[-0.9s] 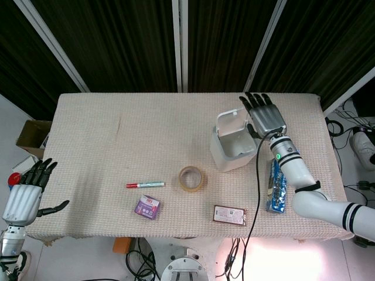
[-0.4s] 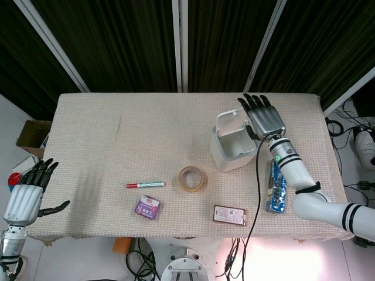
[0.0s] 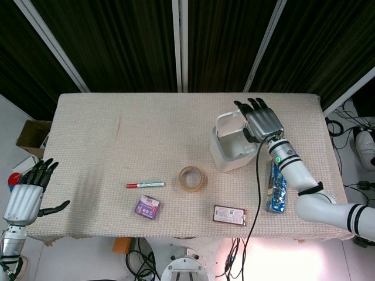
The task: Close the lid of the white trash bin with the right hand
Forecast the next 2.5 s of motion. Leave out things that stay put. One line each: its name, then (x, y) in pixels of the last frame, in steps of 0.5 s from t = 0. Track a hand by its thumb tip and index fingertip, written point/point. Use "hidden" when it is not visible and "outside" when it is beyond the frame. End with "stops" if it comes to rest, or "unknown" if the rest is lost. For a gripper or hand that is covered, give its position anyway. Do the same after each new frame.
right robot hand: (244, 129)/(235, 102) (254, 143)/(242, 117) (258, 160)/(246, 135) (257, 160)/(244, 135) (275, 162)/(266, 132) (337, 191)/(343, 160)

